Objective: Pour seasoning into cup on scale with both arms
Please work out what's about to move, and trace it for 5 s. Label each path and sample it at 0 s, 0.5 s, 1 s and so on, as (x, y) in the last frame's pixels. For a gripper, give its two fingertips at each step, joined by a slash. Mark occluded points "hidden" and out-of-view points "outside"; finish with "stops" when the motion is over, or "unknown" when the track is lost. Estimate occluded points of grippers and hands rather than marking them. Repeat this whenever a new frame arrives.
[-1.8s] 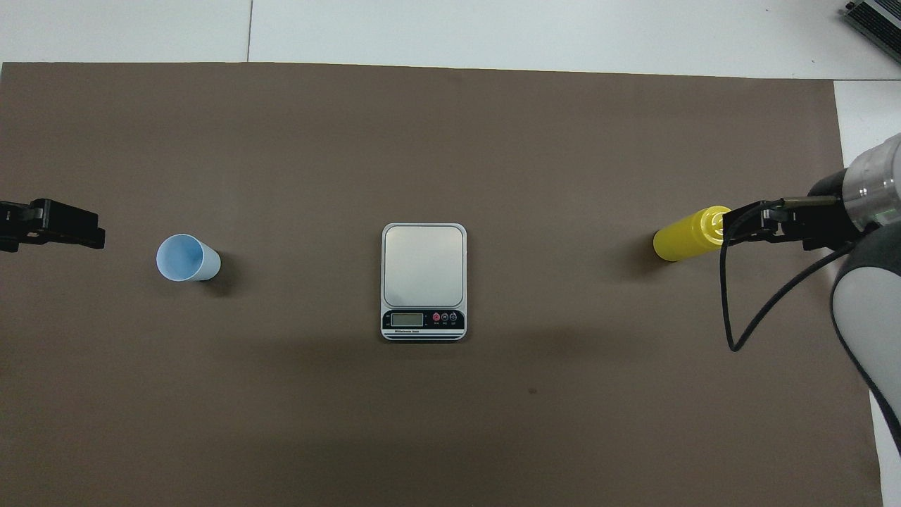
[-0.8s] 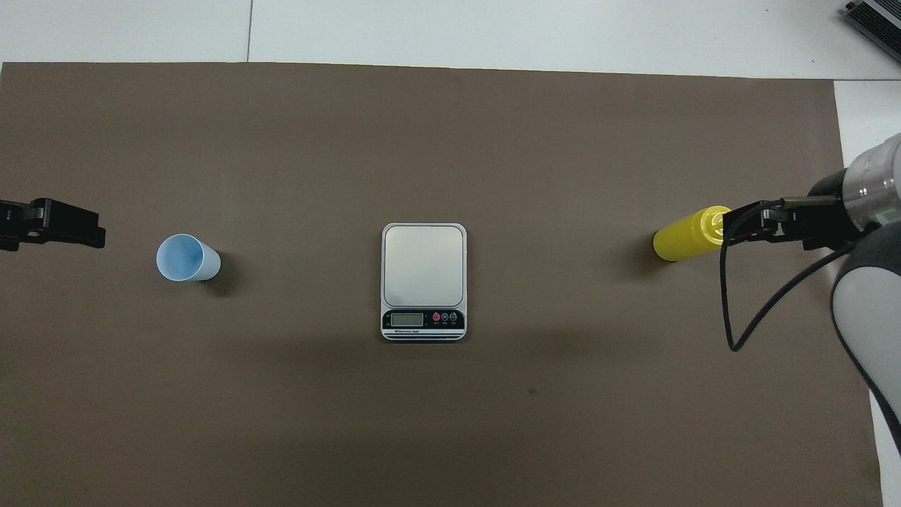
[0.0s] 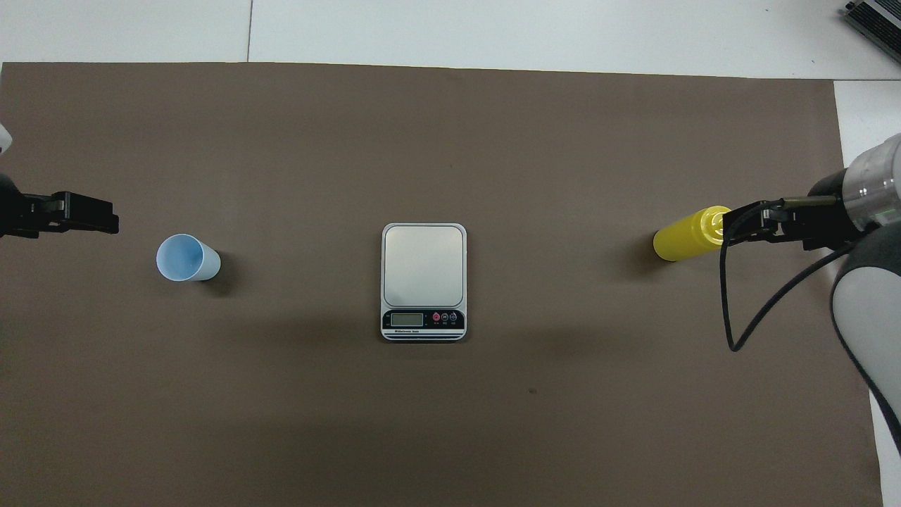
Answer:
light blue cup: (187, 258) (187, 258) (187, 258) (187, 258) (187, 258) (183, 249) (188, 217) (264, 202) (352, 205) (401, 223) (415, 244)
robot's left gripper: (108, 222)/(31, 227) (131, 239)/(65, 247) (160, 238)/(103, 247) (180, 247)/(127, 256) (182, 253)/(143, 260) (164, 254)/(162, 254) (153, 218)/(151, 219) (241, 202)/(239, 202) (339, 212)/(337, 212) (381, 226)/(379, 227) (396, 250)/(393, 251)

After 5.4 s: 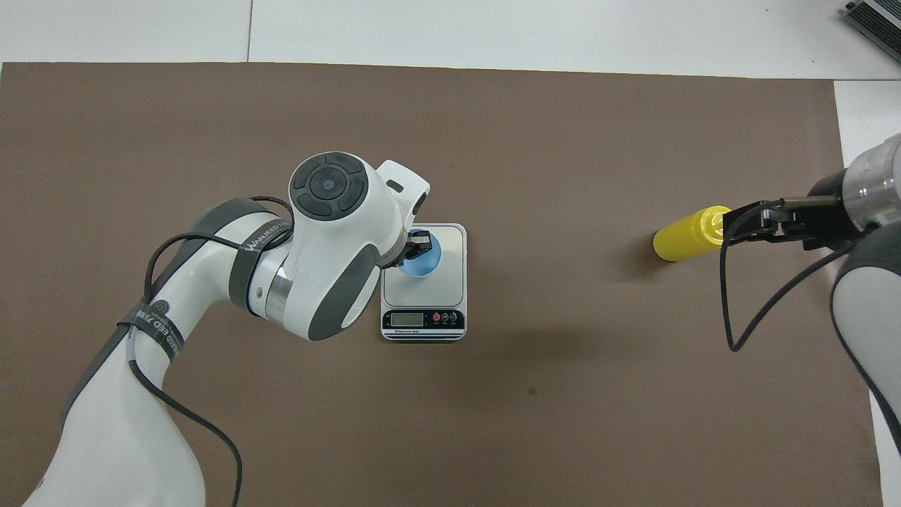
robot's left gripper: (396, 257)/(394, 257) (396, 257)/(394, 258) (410, 253)/(380, 260) (384, 225)/(328, 241) (319, 212)/(259, 226) (214, 213)/(148, 219) (109, 232)/(39, 227) (69, 225)/outside (81, 225)/(2, 223) (89, 236)/(11, 233) (86, 237)/(7, 235)
robot's right gripper: (805, 240)/(730, 236) (806, 240)/(731, 236) (806, 240)/(730, 236) (806, 237)/(731, 233) (806, 237)/(731, 234) (832, 233)/(762, 241) (842, 231)/(784, 251) (797, 244)/(761, 276) (754, 240)/(727, 276) (728, 232)/(700, 267) (704, 232)/(677, 266)

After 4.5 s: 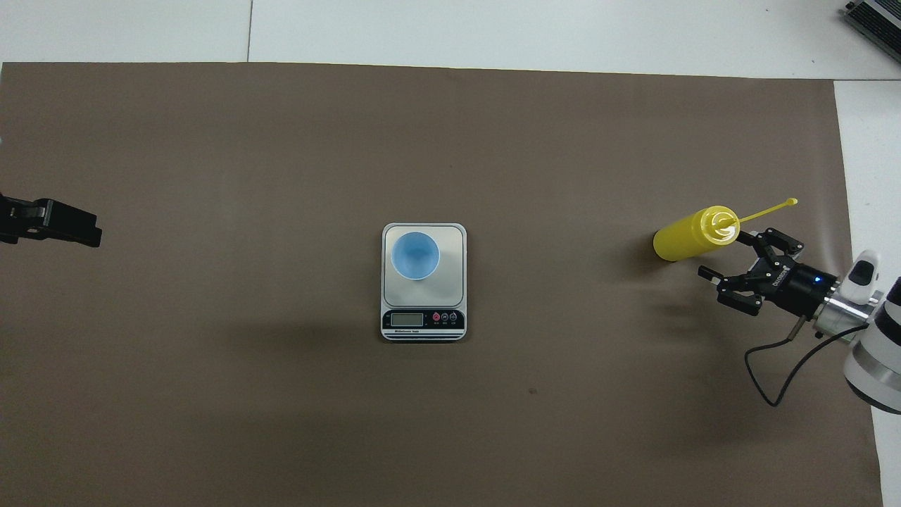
yellow squeeze bottle: (695, 234) (695, 234) (695, 234) (694, 233) (693, 230) (698, 226) (710, 199) (672, 177) (629, 163) (588, 171) (557, 180)
robot's left gripper: (89, 236)/(11, 234) (86, 237)/(7, 235) (87, 237)/(8, 235) (84, 236)/(5, 235) (86, 234)/(8, 233) (87, 233)/(10, 233) (85, 238)/(6, 238) (88, 238)/(9, 237) (83, 243)/(3, 242) (78, 244)/outside (76, 245)/outside
robot's right gripper: (727, 232)/(699, 267) (704, 231)/(677, 266) (702, 224)/(675, 258) (698, 213)/(671, 248) (689, 210)/(661, 245) (686, 208)/(669, 228) (696, 186)/(682, 202) (661, 161)/(645, 176) (610, 157)/(593, 175) (585, 161)/(571, 184) (567, 168)/(557, 193)

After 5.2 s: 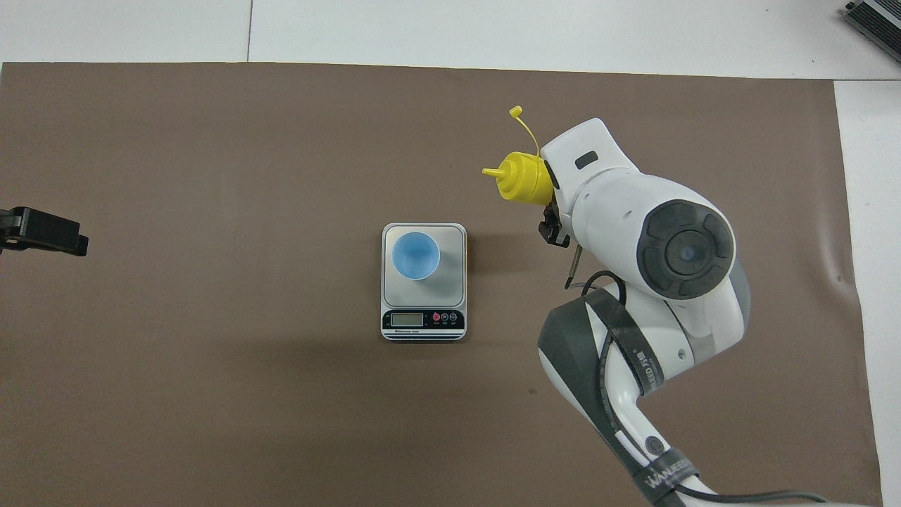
yellow squeeze bottle: (545, 180) (532, 184) (516, 186) (499, 197) (490, 208) (493, 207) (493, 207) (495, 206) (508, 201) (534, 194) (553, 173)
robot's right gripper: (559, 167)/(551, 193) (531, 162)/(530, 188) (517, 164)/(520, 189) (492, 175)/(501, 197) (487, 187)/(498, 208) (491, 186)/(502, 207) (492, 186)/(502, 207) (492, 186)/(502, 207) (496, 181)/(504, 203) (539, 171)/(538, 197) (564, 157)/(556, 183)

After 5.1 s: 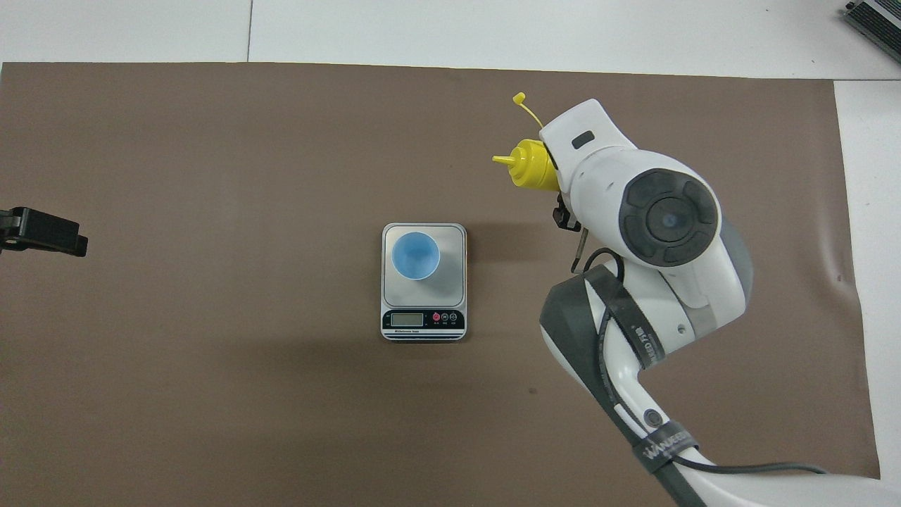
yellow squeeze bottle: (556, 168) (614, 154) (630, 155) (644, 177) (646, 196) (648, 207) (651, 215) (658, 220) (664, 223) stops
robot's right gripper: (574, 154)/(566, 180) (618, 143)/(611, 169) (623, 145)/(613, 169) (634, 167)/(622, 189) (634, 188)/(619, 206) (634, 192)/(619, 209) (637, 199)/(621, 215) (646, 200)/(626, 219) (674, 192)/(636, 226) (682, 206)/(643, 238) (690, 233)/(649, 263)

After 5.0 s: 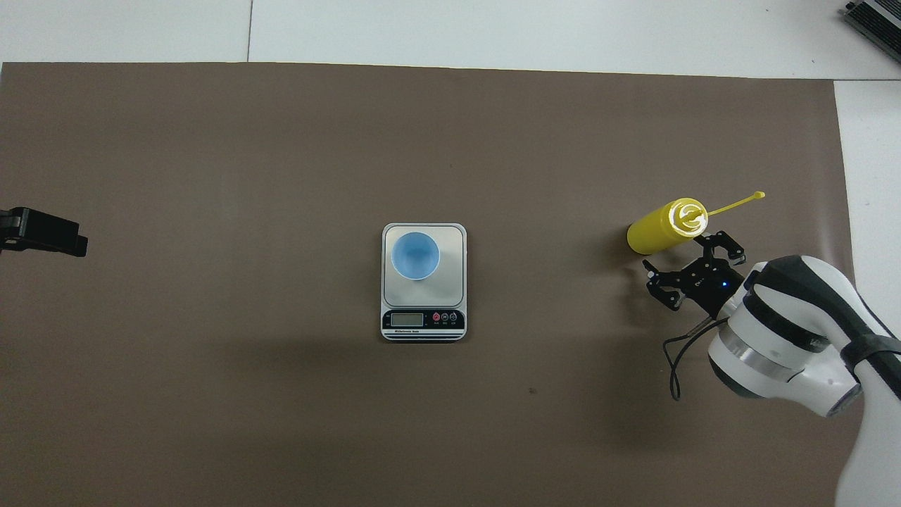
robot's right gripper: (687, 232)/(646, 262) (706, 246)/(662, 274) (731, 251)/(688, 282) (779, 239)/(731, 270) (849, 197)/(798, 235) (883, 145)/(835, 192) outside/(866, 147) outside/(872, 137) outside/(877, 113) outside/(845, 125) (848, 127)/(777, 142)

